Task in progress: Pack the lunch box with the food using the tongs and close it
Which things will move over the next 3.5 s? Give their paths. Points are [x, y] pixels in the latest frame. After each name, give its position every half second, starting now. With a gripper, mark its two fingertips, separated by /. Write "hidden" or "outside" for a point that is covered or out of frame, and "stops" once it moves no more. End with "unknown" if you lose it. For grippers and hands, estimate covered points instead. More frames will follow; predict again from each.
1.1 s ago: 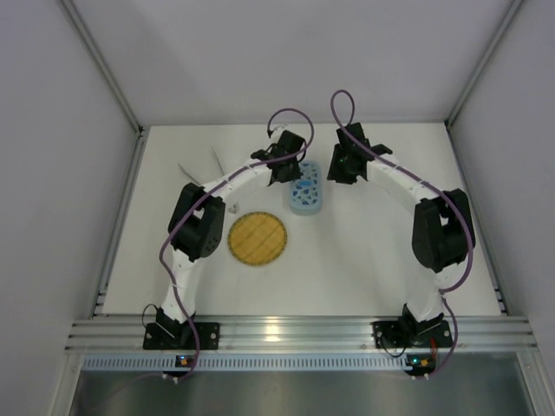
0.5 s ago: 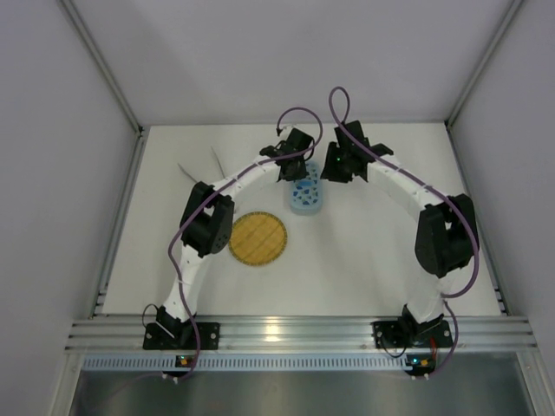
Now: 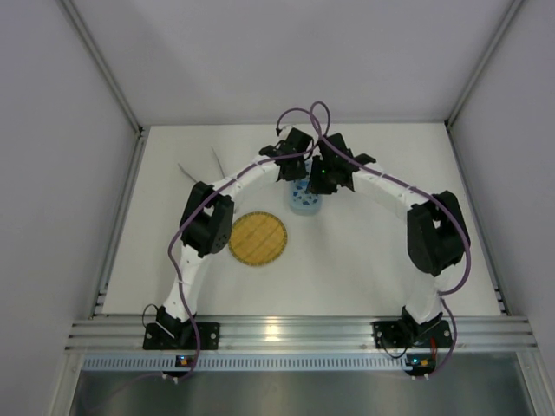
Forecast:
robot's left gripper: [297, 177]/[300, 177] [296, 177]/[299, 176] [297, 177]/[300, 177] [296, 177]/[299, 177] [296, 177]/[299, 177] [293, 177]/[301, 175] [246, 146]/[278, 140] [218, 161]/[252, 155]
robot's right gripper: [307, 191]/[311, 191] [308, 197]/[310, 197] [307, 186]/[309, 187] [306, 214]/[308, 214] [308, 209]/[310, 210] [312, 181]/[318, 182] [339, 149]/[372, 155] [379, 151]/[416, 159]

